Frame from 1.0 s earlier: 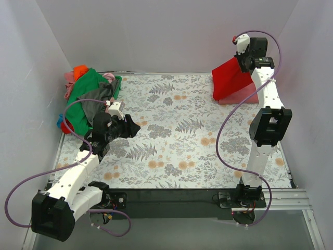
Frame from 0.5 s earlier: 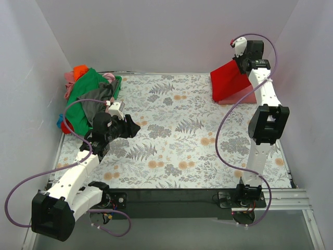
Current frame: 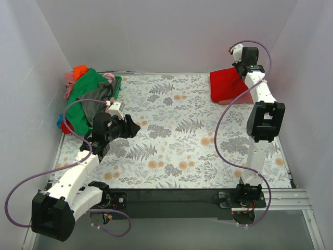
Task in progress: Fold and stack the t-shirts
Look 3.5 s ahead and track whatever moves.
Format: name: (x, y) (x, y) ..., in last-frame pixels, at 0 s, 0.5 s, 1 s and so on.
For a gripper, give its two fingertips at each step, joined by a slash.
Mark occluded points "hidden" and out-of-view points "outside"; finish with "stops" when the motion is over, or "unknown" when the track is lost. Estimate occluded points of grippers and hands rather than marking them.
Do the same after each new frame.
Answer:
robot's right gripper: (247, 73)/(247, 73) (250, 78)/(252, 77) (237, 83)/(249, 76) (235, 85)/(236, 85) (240, 95)/(240, 95) (238, 86)/(239, 86) (233, 93)/(234, 93) (226, 92)/(228, 91)

